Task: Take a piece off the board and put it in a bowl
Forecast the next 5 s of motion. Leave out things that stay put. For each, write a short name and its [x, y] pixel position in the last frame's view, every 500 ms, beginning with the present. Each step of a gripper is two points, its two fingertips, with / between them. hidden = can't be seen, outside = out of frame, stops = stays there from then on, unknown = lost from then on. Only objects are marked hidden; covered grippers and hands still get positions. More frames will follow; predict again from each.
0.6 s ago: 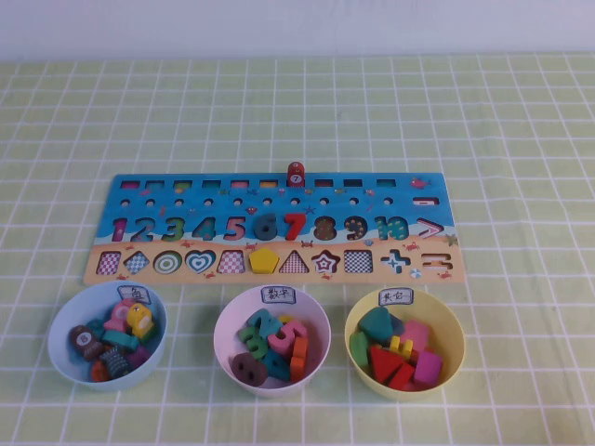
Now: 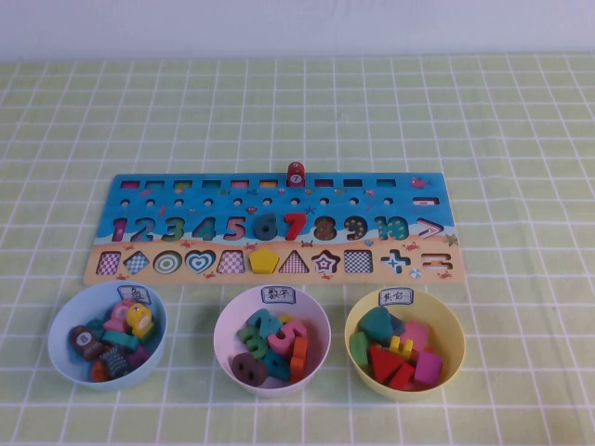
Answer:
robot's left gripper: outside outside [10, 283]/[10, 283] [125, 255]/[125, 255] [225, 243]/[226, 243] [260, 241]/[294, 257] [250, 244]/[284, 260] [250, 252]/[280, 267] [252, 252]/[280, 266] [253, 256]/[273, 267] [250, 245]/[271, 256]

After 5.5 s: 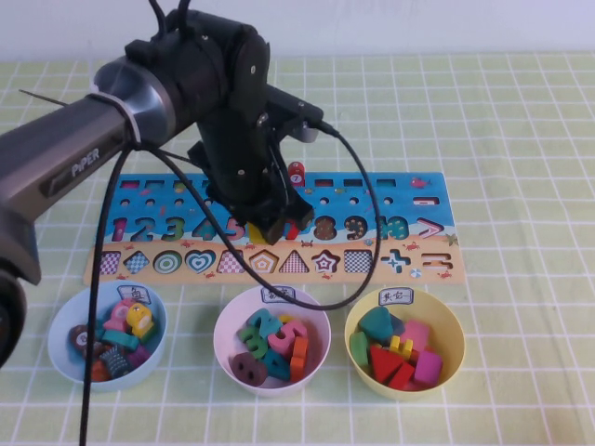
yellow pentagon block: [260, 231] hidden [397, 340] [391, 365] [390, 370] stops
robot's left gripper: [252, 221]/[273, 235] [356, 260]/[374, 283] [394, 320]/[409, 344] [380, 293]/[398, 322] [370, 170]/[370, 170] [168, 288]/[169, 289] [5, 350]/[6, 350] [81, 356]/[81, 357] [10, 378]/[10, 379] [15, 425]/[15, 425] [0, 423]/[0, 423]

